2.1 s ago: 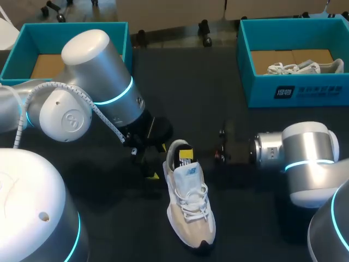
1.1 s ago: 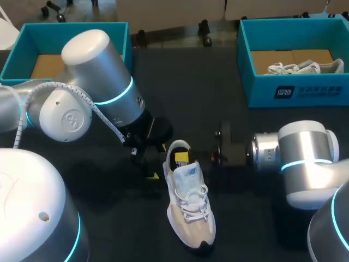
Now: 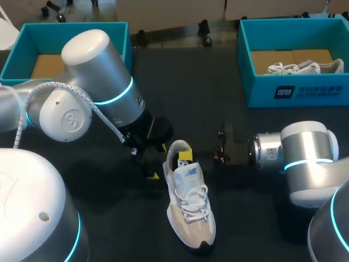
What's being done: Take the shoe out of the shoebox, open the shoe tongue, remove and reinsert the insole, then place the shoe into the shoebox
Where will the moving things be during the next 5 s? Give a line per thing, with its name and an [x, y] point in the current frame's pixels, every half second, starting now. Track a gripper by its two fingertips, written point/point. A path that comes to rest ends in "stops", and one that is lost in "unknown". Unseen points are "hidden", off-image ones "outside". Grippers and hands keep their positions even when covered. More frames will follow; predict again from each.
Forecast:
robot's left gripper: [162, 154]/[156, 178] [162, 154]/[156, 178] [162, 154]/[156, 178] [162, 154]/[156, 178] [162, 154]/[156, 178] [162, 154]/[156, 178] [162, 154]/[156, 178] [156, 143]/[150, 165] [147, 131]/[135, 151] [134, 118]/[121, 138] [124, 107]/[110, 127]
robot's right gripper: [179, 156]/[179, 156] [176, 158]/[177, 156] [175, 152]/[176, 149] [177, 150]/[178, 147] [184, 144]/[186, 141] [201, 140]/[208, 137] [208, 137]/[219, 134] [215, 134]/[228, 135] [227, 126]/[240, 127] [221, 118]/[237, 118] [217, 114]/[233, 114]

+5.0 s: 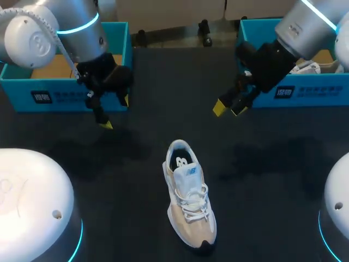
robot's left gripper: [124, 107]/[110, 127] [118, 103]/[103, 123] [108, 91]/[92, 109] [106, 87]/[89, 104] stops
robot's right gripper: [217, 114]/[233, 114] [207, 115]/[226, 113] [185, 116]/[209, 112] [182, 119]/[206, 114] [164, 127]/[193, 124] [160, 138]/[180, 136] [169, 141]/[169, 141] [173, 151]/[173, 151] [169, 155]/[169, 155] [176, 159]/[176, 159] [182, 160]/[182, 160]

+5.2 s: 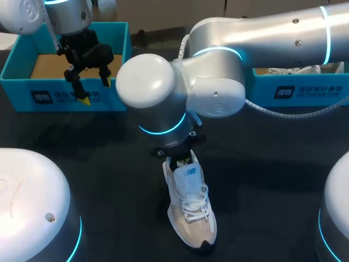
robot's right gripper: [184, 160]/[184, 160] [190, 162]/[190, 162] [188, 168]/[188, 168] [188, 165]/[188, 165] [185, 173]/[185, 173] [188, 168]/[188, 168] [186, 174]/[186, 174] [182, 174]/[182, 174] [182, 177]/[182, 177] [182, 175]/[182, 175] [187, 172]/[187, 172]

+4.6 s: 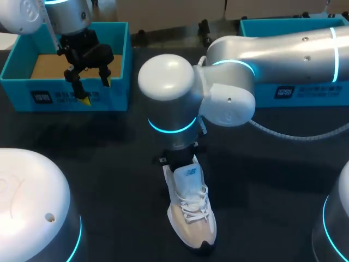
robot's right gripper: [182, 173]/[182, 173] [187, 174]/[189, 174] [182, 175]/[191, 173] [171, 179]/[192, 175] [164, 184]/[194, 179] [165, 185]/[196, 178] [166, 193]/[197, 183] [169, 197]/[183, 190] [174, 191]/[185, 184] [181, 182]/[188, 177] [180, 177]/[186, 174]

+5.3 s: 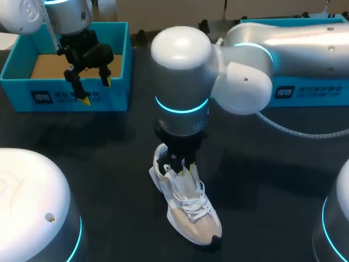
robot's right gripper: [181, 174]/[187, 170] [179, 176]/[185, 172] [170, 167]/[178, 158] [172, 171]/[178, 145] [181, 170]/[177, 144] [178, 153]/[168, 129] [177, 154]/[163, 131] [170, 155]/[154, 134] [169, 161]/[153, 142] [168, 162]/[155, 145] [163, 160]/[156, 152]

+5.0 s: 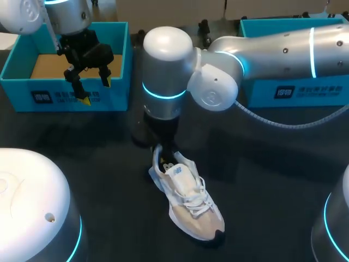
white and beige sneaker: [187, 193] [187, 194] [189, 194] [196, 189] [203, 174] [226, 151] [278, 113] [296, 101] [309, 74] [324, 41] [324, 38]
robot's right gripper: [163, 160]/[156, 152] [163, 163]/[156, 154] [163, 160]/[160, 156] [178, 147]/[176, 142] [186, 130]/[185, 125] [207, 109]/[205, 104] [253, 71]/[250, 68] [262, 68]/[260, 65] [283, 39]/[280, 35] [296, 17]/[293, 13] [297, 16]/[294, 12]

